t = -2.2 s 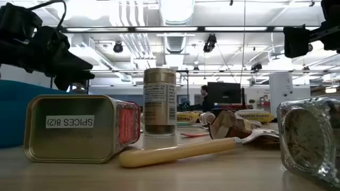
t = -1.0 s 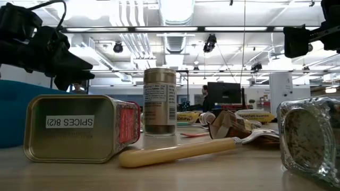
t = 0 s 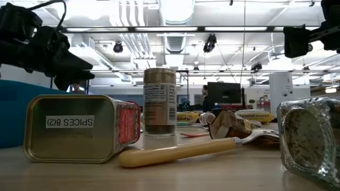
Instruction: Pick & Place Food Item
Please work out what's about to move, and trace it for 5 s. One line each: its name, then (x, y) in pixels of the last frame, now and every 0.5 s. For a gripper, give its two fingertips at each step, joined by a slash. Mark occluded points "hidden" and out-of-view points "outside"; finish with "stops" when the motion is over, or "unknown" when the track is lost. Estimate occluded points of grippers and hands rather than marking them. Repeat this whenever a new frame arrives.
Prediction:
robot's left gripper: (94, 77)/(92, 68) (94, 77)/(92, 68) (98, 57)/(97, 42) (105, 12)/outside (128, 20)/(130, 5) (128, 20)/(131, 4) (141, 7)/outside (148, 24)/(144, 8) (158, 48)/(153, 29) (160, 60)/(154, 41) (166, 58)/(158, 47)
robot's right gripper: (333, 11)/(284, 32) (333, 11)/(284, 32) (287, 26)/(266, 42) outside/(268, 18) outside outside outside outside outside outside outside

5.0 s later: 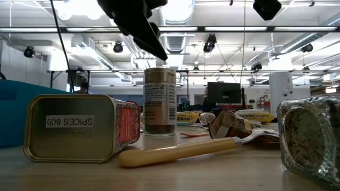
gold-lidded spice jar: (160, 102) (160, 102) (160, 102) (160, 102) (159, 102) (154, 97) (141, 84) (127, 71) (87, 78) (58, 88) (48, 100)
robot's left gripper: (166, 58)/(158, 47) (165, 66)/(157, 54) (166, 69)/(158, 56) (166, 82)/(158, 72) (169, 88)/(164, 79) (167, 88)/(163, 80) (167, 71)/(167, 59) (131, 65)/(134, 54) (87, 69)/(96, 62) (57, 81)/(71, 82) (49, 90)/(66, 90)

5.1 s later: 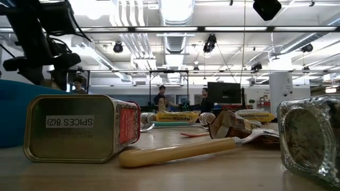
robot's left gripper: (49, 90)/(65, 90) (48, 94)/(65, 95) (50, 97)/(67, 98) (45, 100)/(67, 101) (50, 93)/(71, 93) (68, 72)/(85, 69) (112, 51)/(118, 42) (121, 41)/(125, 31) (123, 36)/(126, 24) (139, 29)/(140, 15) (138, 39)/(140, 26)
robot's right gripper: outside outside outside outside outside outside outside outside outside (228, 13)/(226, 41) (242, 59)/(239, 74)

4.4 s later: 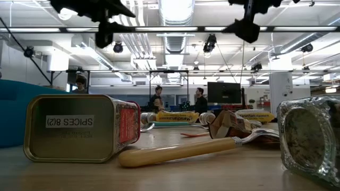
blue ramen packet: (284, 135) (284, 135) (284, 135) (284, 135) (284, 135) (284, 135) (284, 135) (285, 134) (291, 128) (285, 135) (285, 135)
robot's left gripper: (135, 30)/(136, 16) (140, 38)/(141, 25) (138, 39)/(140, 26) (138, 40)/(140, 27) stops
robot's right gripper: outside/(221, 31) (242, 52)/(237, 68) (255, 93)/(261, 92) (274, 115)/(281, 106) (286, 122)/(292, 110) (285, 121)/(288, 116) (293, 129)/(296, 124) (292, 127)/(292, 126) (282, 112)/(282, 112) (272, 90)/(272, 90) (272, 107)/(272, 108)

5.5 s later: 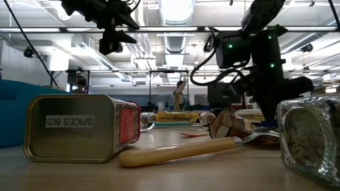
blue ramen packet: (285, 135) (285, 135) (285, 135) (284, 132) (282, 111) (268, 84) (250, 57) (233, 29) (215, 14) (208, 7) (203, 2)
robot's left gripper: (136, 42)/(138, 29) (136, 42)/(138, 29) (135, 43)/(137, 30) (135, 43)/(137, 30) (135, 43)/(137, 30) (141, 33)/(142, 20) (150, 15)/(149, 0) (160, 3)/outside outside outside outside
robot's right gripper: (283, 132)/(270, 126) (275, 130)/(262, 121) (273, 130)/(268, 127) (273, 127)/(273, 127) (264, 97)/(264, 97) (255, 60)/(255, 60) (240, 35)/(240, 35) outside outside outside outside

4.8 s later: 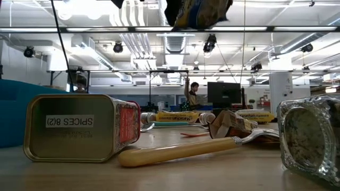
blue ramen packet: (203, 2) (203, 2) (198, 1) (190, 2) (149, 9) (78, 31) (41, 60) (25, 86) (21, 95) (21, 98) (21, 105)
robot's left gripper: outside outside outside outside outside (97, 19)/(97, 19) (57, 61)/(57, 60) (50, 85)/(50, 85) (46, 89)/(46, 89) (45, 90)/(42, 89) (45, 90)/(37, 88)
robot's right gripper: outside outside outside outside outside outside outside outside/(201, 2) stops

